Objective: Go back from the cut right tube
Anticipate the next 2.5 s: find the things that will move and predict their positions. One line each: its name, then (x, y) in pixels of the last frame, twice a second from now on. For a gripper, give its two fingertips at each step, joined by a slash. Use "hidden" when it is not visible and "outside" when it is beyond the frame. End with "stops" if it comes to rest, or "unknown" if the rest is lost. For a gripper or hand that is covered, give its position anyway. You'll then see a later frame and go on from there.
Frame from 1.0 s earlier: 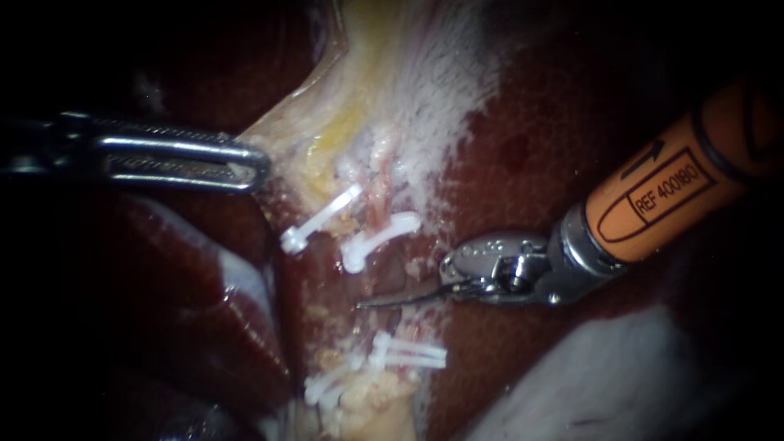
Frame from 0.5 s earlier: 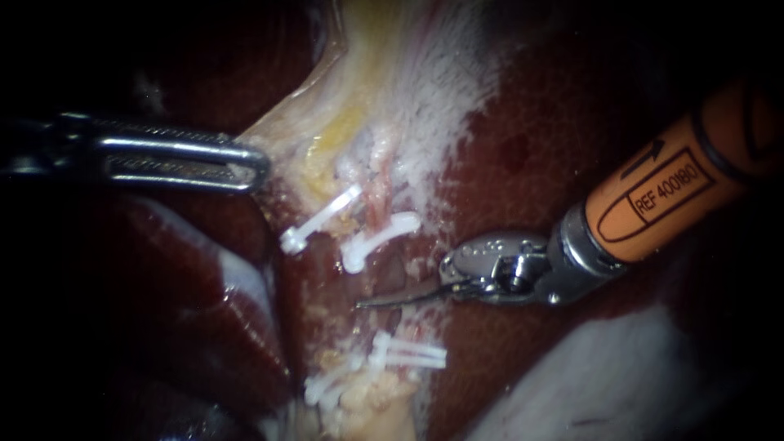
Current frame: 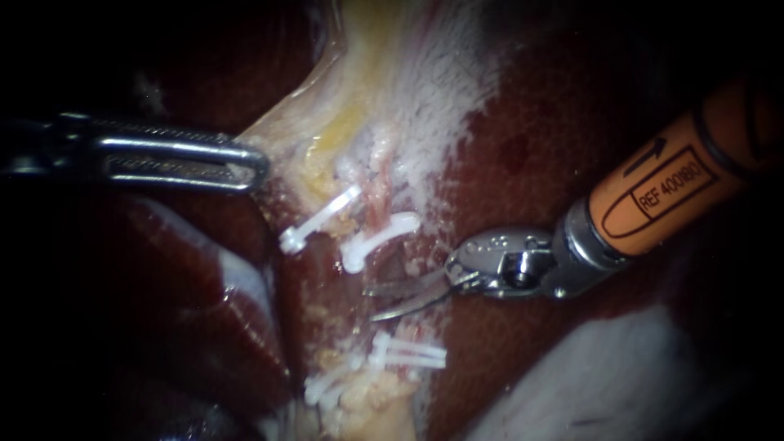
left forceps gripper: (266, 160)/(263, 179) (263, 160)/(261, 179) (258, 159)/(256, 178) (258, 159)/(256, 178) (263, 160)/(261, 179) (292, 180)/(288, 197)
right scissors gripper: (363, 293)/(371, 320) (371, 285)/(385, 333) (445, 258)/(462, 310) (484, 208)/(510, 276) stops

